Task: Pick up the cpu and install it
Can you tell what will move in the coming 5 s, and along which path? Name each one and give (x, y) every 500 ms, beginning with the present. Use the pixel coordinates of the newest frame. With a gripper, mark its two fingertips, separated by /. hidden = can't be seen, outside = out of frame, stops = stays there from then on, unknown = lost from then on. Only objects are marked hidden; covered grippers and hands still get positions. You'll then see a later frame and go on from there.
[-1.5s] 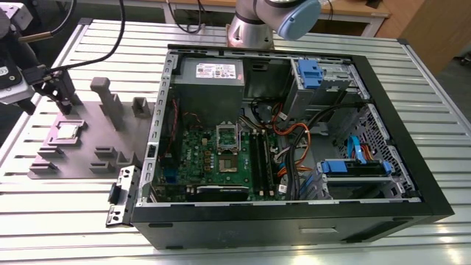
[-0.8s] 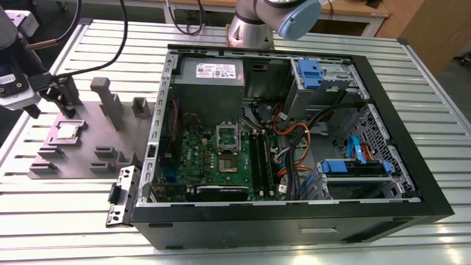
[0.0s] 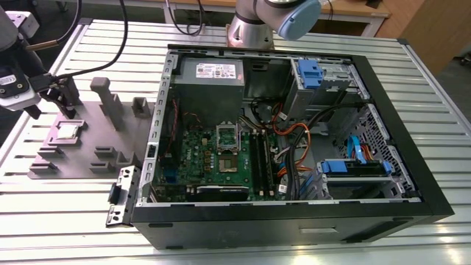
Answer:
gripper: (76, 120)/(45, 121) (77, 121)/(45, 122) (78, 123)/(47, 124) (80, 126)/(49, 127) (82, 128)/(51, 130) (84, 131)/(54, 132) (85, 133)/(56, 135) (86, 134)/(57, 136) stops

